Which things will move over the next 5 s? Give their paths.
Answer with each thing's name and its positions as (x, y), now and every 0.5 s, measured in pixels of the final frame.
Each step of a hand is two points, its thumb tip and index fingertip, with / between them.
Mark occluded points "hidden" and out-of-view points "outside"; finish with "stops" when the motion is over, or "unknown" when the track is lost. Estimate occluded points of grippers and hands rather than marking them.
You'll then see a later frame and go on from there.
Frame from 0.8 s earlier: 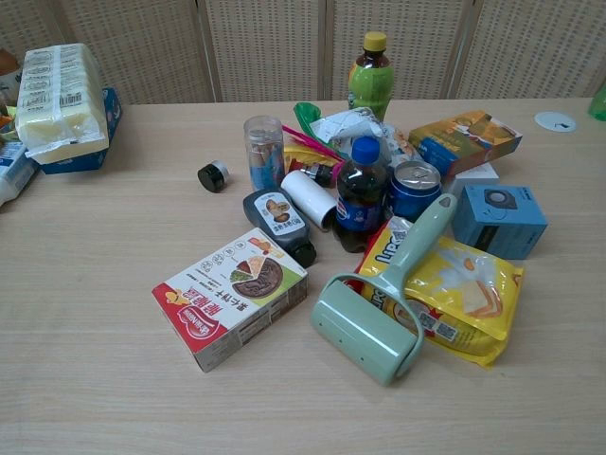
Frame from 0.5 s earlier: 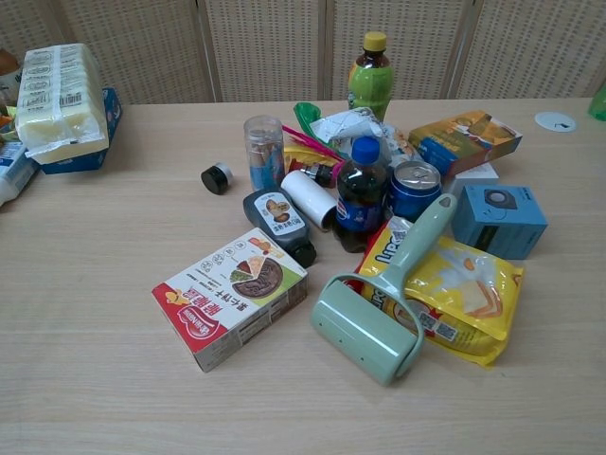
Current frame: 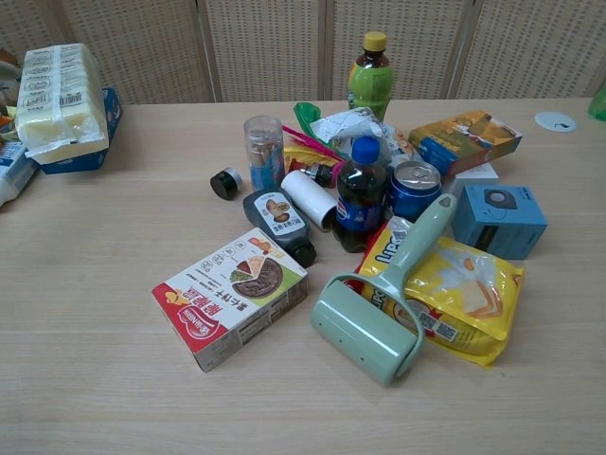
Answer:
small jar with black lid: (226, 183) (229, 185) (226, 183) (219, 179) (215, 177) (223, 181) (226, 183) (226, 183) (221, 180) stops
five-fingered robot hand: outside (115, 198)/(172, 119) (163, 207)/(215, 136) (183, 212)/(231, 146) (196, 208)/(239, 145) (208, 209)/(248, 151) (223, 203)/(258, 146) (229, 197)/(260, 142) (216, 193)/(250, 140) (197, 196)/(237, 147) (204, 193)/(227, 158)

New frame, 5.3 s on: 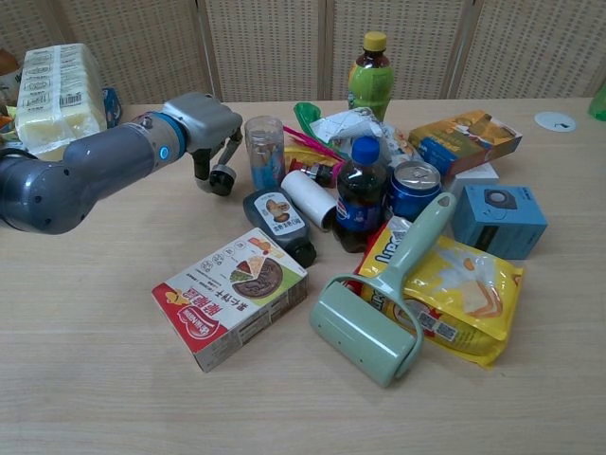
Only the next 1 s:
small jar with black lid: (222, 180) (220, 155) (202, 53)
five-fingered robot hand: (208, 191)/(222, 165) (206, 166)/(218, 139) (187, 65)/(200, 34)

